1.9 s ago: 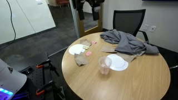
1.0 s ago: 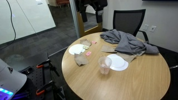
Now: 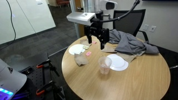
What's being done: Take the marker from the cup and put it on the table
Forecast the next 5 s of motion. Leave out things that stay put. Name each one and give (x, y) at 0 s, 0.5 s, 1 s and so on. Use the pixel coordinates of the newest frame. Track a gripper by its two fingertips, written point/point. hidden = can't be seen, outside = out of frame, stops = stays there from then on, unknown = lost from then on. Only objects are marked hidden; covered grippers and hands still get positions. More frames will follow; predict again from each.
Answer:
orange and white marker: (104, 68) (104, 68) (104, 68) (104, 68) (104, 68) (104, 68) (104, 68) (104, 68) (104, 68) (105, 67) (107, 58)
gripper: (103, 49)/(91, 43) (104, 57)/(95, 52) (105, 61)/(98, 57) (107, 62)/(100, 59) (108, 63)/(102, 60) (109, 64)/(103, 61) (109, 65)/(104, 63) (108, 67)/(102, 64) (105, 67)/(103, 66) (106, 66)/(103, 65) (108, 58)/(105, 57)

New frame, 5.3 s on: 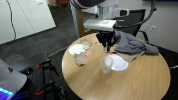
orange and white marker: (108, 51) (114, 57) (120, 62) (124, 69) (124, 76) (123, 81) (122, 83) (122, 86) (124, 90) (123, 89) (123, 88)
gripper: (109, 51)/(106, 50) (115, 46)/(112, 45) (118, 58)/(116, 56) (120, 69)/(118, 67) (122, 76)/(120, 74) (120, 81)/(118, 78) (118, 83)/(117, 81) (120, 85)/(117, 81) (125, 85)/(117, 75) (131, 74)/(121, 64) (130, 61)/(119, 53)

